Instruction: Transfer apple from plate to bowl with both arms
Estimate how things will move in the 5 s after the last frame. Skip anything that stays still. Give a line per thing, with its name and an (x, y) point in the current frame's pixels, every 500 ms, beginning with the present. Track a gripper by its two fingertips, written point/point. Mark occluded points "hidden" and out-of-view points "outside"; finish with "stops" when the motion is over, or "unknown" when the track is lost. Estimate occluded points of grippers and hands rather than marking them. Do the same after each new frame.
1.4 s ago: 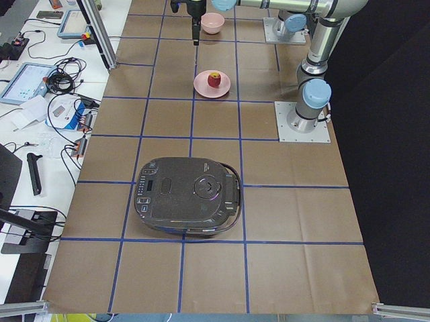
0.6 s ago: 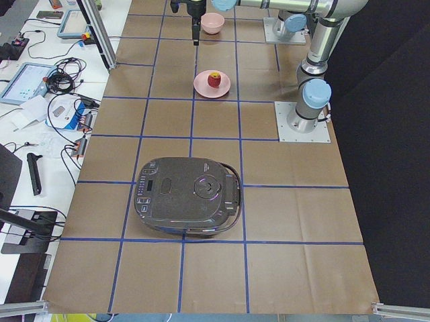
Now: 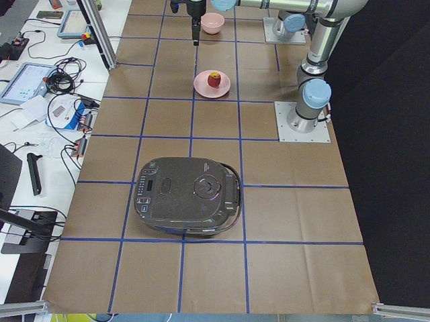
pink bowl: (212, 23) (212, 23) (212, 23) (212, 23) (212, 23) (210, 25) (209, 27) (209, 36) (210, 44) stops
left gripper: (196, 46)/(196, 40) (196, 46)/(196, 40) (196, 46)/(196, 41) (196, 46)/(196, 41) (196, 46)/(196, 41) (196, 46)/(196, 41) (196, 46)/(196, 41) (196, 49)/(195, 43) (197, 53)/(196, 47) (205, 66)/(204, 59) (214, 78)/(212, 71)
right gripper: outside outside outside (209, 21)/(204, 18) (210, 19)/(208, 16) (209, 20)/(207, 18) (207, 22)/(205, 20) (208, 31)/(206, 29) (210, 39)/(207, 37) stops

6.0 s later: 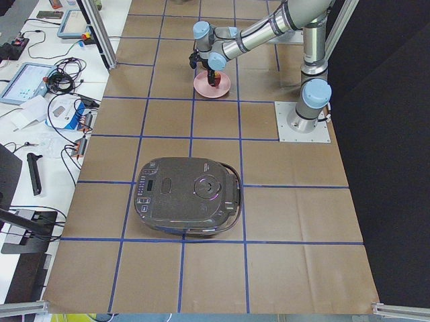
red apple: (214, 80) (211, 69) (208, 58) (209, 52) (210, 47) stops
left gripper: (212, 85)/(213, 78) (209, 74)/(210, 67) (207, 62)/(207, 56) (209, 56)/(209, 50) (212, 50)/(210, 45) (210, 46)/(209, 40) (206, 42)/(205, 37) (203, 44)/(202, 38) (201, 46)/(198, 40) stops
right gripper: (209, 36)/(204, 34) (206, 28)/(201, 25) (203, 20)/(199, 17) outside outside outside outside outside outside outside outside

